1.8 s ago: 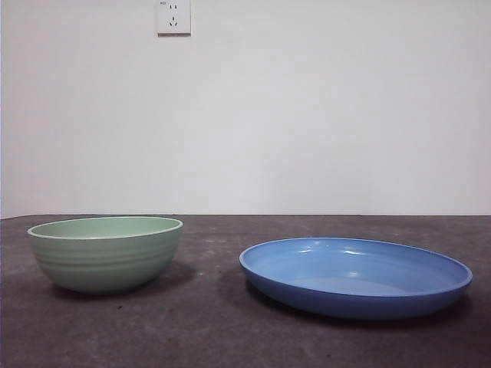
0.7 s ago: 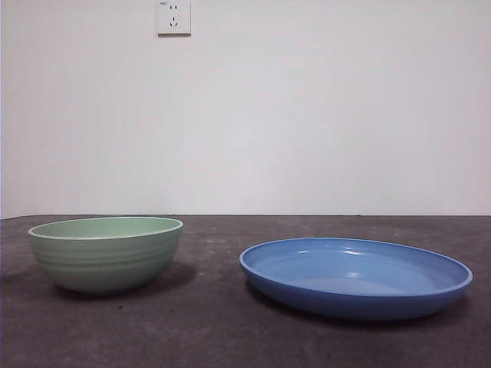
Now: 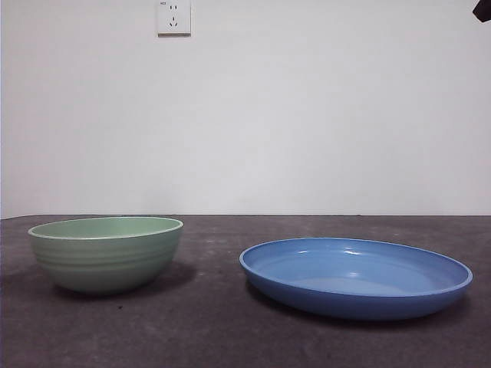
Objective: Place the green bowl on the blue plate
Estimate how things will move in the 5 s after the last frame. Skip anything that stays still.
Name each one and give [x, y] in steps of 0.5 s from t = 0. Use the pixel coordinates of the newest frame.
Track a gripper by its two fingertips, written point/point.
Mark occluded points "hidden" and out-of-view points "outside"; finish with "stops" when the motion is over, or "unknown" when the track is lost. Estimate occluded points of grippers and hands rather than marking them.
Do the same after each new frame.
green bowl: [106, 254] [106, 254] [106, 254] [106, 254] [106, 254] [106, 254] [104, 252] [147, 187] [277, 182] [325, 224] [343, 250]
left gripper: outside outside [50, 11]/[0, 42] [60, 85]/[0, 116] [79, 181]/[4, 211] [86, 236]/[11, 264] [61, 244]/[40, 250] [95, 184]/[87, 186] [224, 177]/[216, 179] [269, 214]/[261, 217] [301, 235]/[267, 243]

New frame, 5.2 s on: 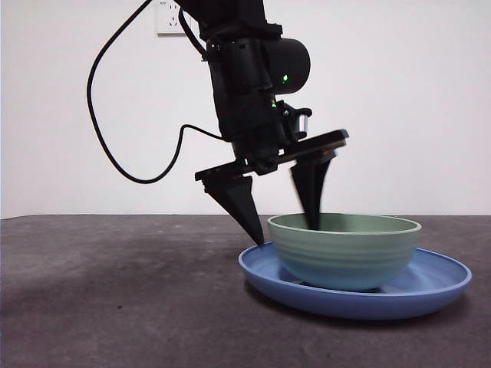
green bowl: [344, 251] [344, 251] [344, 251] [344, 251] [344, 251] [344, 251] [344, 251] [344, 251] [338, 235] [236, 174] [205, 234]
blue plate: [355, 278] [355, 278] [355, 278] [355, 278] [355, 278] [355, 278] [355, 278] [355, 278] [349, 261] [240, 198] [209, 261]
left gripper: [315, 233]/[262, 245] [308, 57]/[232, 96] outside outside outside outside outside outside outside outside outside
right gripper: outside outside outside outside outside [434, 152]/[489, 185] [422, 236]/[476, 264] [427, 271]/[446, 274] [426, 256]/[437, 258] [320, 197]/[329, 199] [298, 250]/[307, 250]

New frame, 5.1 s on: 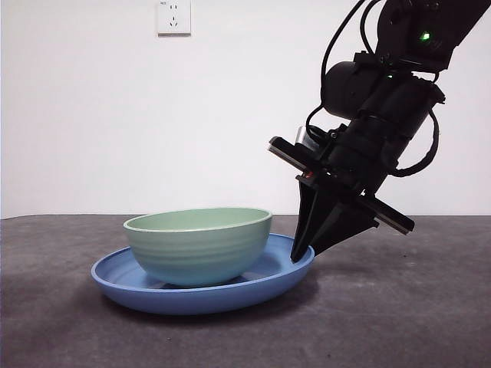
right gripper: [294, 261]/[303, 261] [289, 125]/[330, 152] [322, 1]/[386, 54] outside outside outside outside outside outside outside outside

